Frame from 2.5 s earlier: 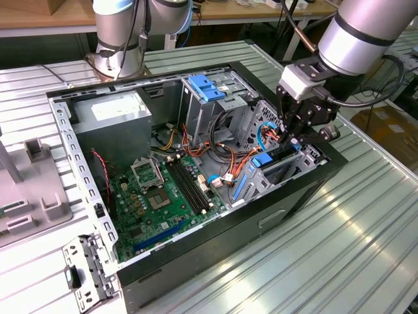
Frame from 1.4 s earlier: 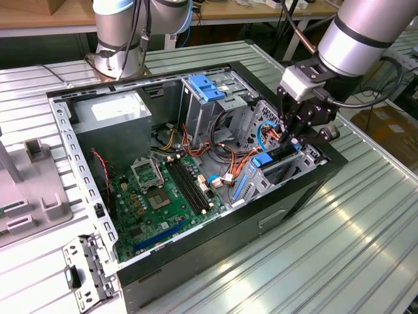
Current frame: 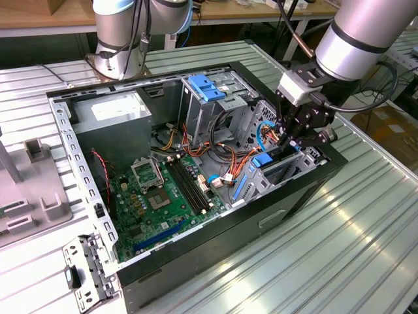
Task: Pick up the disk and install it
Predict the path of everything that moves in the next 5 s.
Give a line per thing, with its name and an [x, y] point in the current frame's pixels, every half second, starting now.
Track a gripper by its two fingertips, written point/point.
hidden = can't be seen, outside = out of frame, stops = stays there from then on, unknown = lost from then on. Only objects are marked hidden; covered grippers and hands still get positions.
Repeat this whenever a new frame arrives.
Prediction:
gripper: [283, 144]/[285, 147] [282, 142]/[287, 148] [283, 141]/[287, 147] [285, 137]/[290, 143] [287, 140]/[287, 140] [287, 141]/[287, 142] [286, 143]/[287, 143] [287, 143]/[287, 143] [290, 139]/[291, 139] [293, 137]/[294, 137] [297, 134]/[297, 134]

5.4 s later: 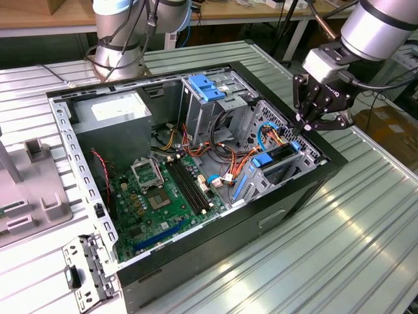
gripper: [298, 132]/[299, 132] [299, 131]/[299, 131] [299, 131]/[299, 131] [299, 131]/[300, 131] [295, 126]/[304, 136] [295, 123]/[306, 135] [294, 122]/[305, 135] [288, 124]/[299, 136] [283, 124]/[294, 137] [281, 123]/[292, 136] [278, 126]/[289, 139]

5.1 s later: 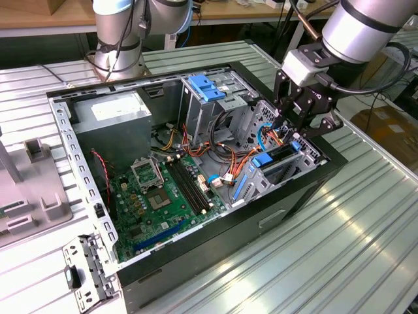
gripper: [278, 127]/[289, 139] [279, 128]/[287, 138] [282, 132]/[284, 134] [282, 132]/[284, 134] [283, 133]/[285, 136] [283, 137]/[285, 140] [282, 140]/[284, 143] [282, 143]/[284, 145] [281, 145]/[283, 148] [281, 147]/[283, 149] [281, 148]/[283, 151]

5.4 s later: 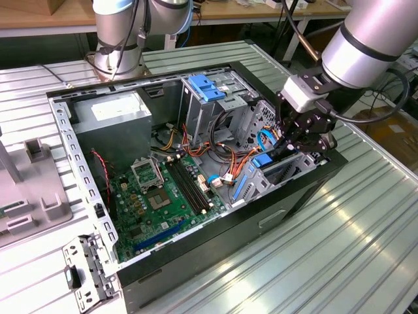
gripper: [282, 149]/[284, 151] [281, 146]/[283, 149] [280, 142]/[282, 145] [281, 143]/[283, 145] [281, 143]/[283, 146] [281, 144]/[283, 146] [280, 144]/[282, 147] [280, 145]/[282, 148] [280, 145]/[282, 148] [277, 140]/[285, 152] [280, 135]/[288, 146]

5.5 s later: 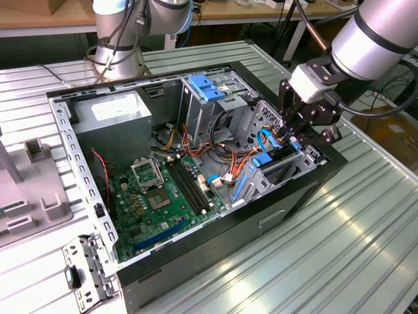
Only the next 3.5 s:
gripper: [280, 135]/[286, 143] [281, 140]/[282, 140] [281, 142]/[281, 142] [280, 144]/[280, 144] [280, 142]/[280, 143] [283, 138]/[283, 138] [288, 134]/[288, 134] [292, 131]/[292, 132]

